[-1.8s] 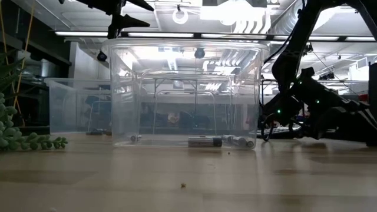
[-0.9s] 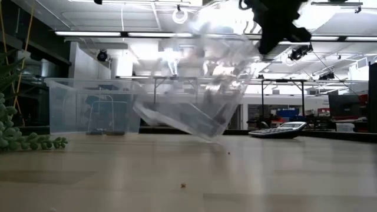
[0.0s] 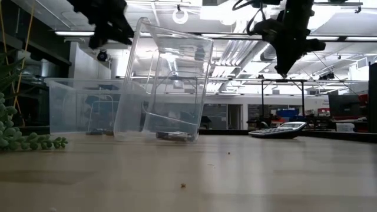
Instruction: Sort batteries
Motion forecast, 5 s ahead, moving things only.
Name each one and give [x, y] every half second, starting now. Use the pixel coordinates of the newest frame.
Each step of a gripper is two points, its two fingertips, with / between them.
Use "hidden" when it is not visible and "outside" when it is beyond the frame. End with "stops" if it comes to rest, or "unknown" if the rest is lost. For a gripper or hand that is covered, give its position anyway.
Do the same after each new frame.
clear plastic bin: [164, 82] [177, 78] [209, 82] [262, 101] stops
silver and black battery: [172, 137] [175, 133] [187, 130] [225, 138] stops
silver and black battery: [185, 137] [186, 136] [192, 133] [251, 137] [305, 140] [302, 140] [302, 141] [302, 141] [302, 141] [302, 141] [299, 141]
silver and black battery: [180, 135] [183, 132] [190, 127] [242, 130] [283, 139] [279, 138] [278, 138] stops
silver and black battery: [176, 135] [178, 131] [188, 128] [233, 135] stops
silver and black battery: [162, 135] [166, 129] [181, 122] [215, 137] [215, 138] [208, 138] stops
robot's left gripper: [131, 40]/[134, 33] [176, 40]/[176, 39] [237, 42]/[237, 42] [203, 53]/[203, 53] [174, 26]/[174, 26] [149, 35]/[149, 35] [149, 35]/[149, 35] [149, 35]/[149, 35] [150, 34]/[150, 34] [153, 27]/[153, 27] outside
robot's right gripper: [281, 75]/[281, 75] [291, 68]/[291, 68] [299, 70]/[299, 70] [287, 62]/[287, 62] [280, 68]/[287, 71] [367, 53]/outside outside outside outside outside outside

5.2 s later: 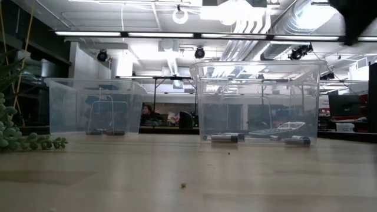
clear plastic bin: [258, 101] [258, 101] [258, 101] [258, 101] [258, 101] [258, 101] [258, 101] [258, 101] [258, 101] [251, 101] [243, 101]
silver and black battery: [224, 139] [224, 139] [224, 139] [224, 139] [224, 139] [224, 139] [224, 139] [224, 139] [224, 139] [219, 138] [214, 138]
silver and black battery: [297, 141] [299, 141] [299, 141] [299, 141] [299, 141] [299, 141] [299, 141] [299, 141] [299, 141] [291, 140] [283, 139]
silver and black battery: [233, 136] [233, 136] [233, 136] [233, 136] [233, 136] [233, 136] [233, 136] [233, 136] [233, 136] [226, 136] [219, 136]
silver and black battery: [206, 138] [206, 138] [206, 138] [206, 138] [206, 138] [206, 138] [206, 138] [206, 138] [206, 138] [200, 138] [195, 137]
robot's left gripper: outside outside outside outside outside outside [113, 16]/[113, 16] [115, 22]/[115, 22] [115, 21]/[115, 21] [114, 21]/[114, 21] [107, 28]/[107, 28]
robot's right gripper: [353, 48]/[353, 48] [204, 35]/[204, 35] [124, 53]/[124, 53] [121, 51]/[125, 60] [180, 21]/[187, 25] outside outside [299, 9]/[299, 10] [281, 34]/[281, 34] [306, 67]/[306, 67] [295, 84]/[295, 84]

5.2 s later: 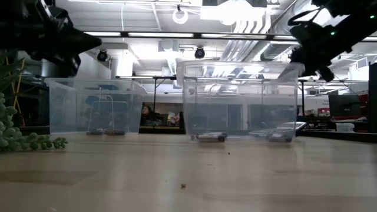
clear plastic bin: [240, 101] [239, 101] [230, 101] [221, 101] [212, 101] stops
silver and black battery: [211, 138] [210, 138] [201, 138] [191, 138] [181, 138] stops
silver and black battery: [280, 138] [277, 140] [269, 140] [261, 141] [253, 141] stops
silver and black battery: [273, 136] [272, 137] [264, 137] [257, 137] [250, 137] stops
silver and black battery: [216, 135] [214, 135] [208, 135] [202, 135] [196, 135] stops
silver and black battery: [193, 137] [196, 137] [186, 137] [176, 137] [166, 137] stops
robot's left gripper: [103, 41]/[103, 41] [95, 55]/[95, 55] [96, 52]/[96, 52] [96, 52]/[96, 52] [96, 52]/[96, 52] [96, 52]/[96, 52] [96, 52]/[96, 52] [94, 49]/[94, 49] stops
robot's right gripper: [280, 79]/[280, 79] [284, 79]/[284, 79] [293, 84]/[293, 84] [275, 85]/[275, 85] [276, 75]/[276, 75] [276, 52]/[276, 52] [281, 88]/[281, 88] [290, 82]/[290, 82] [289, 51]/[289, 51] [288, 58]/[288, 58] [288, 58]/[288, 58]

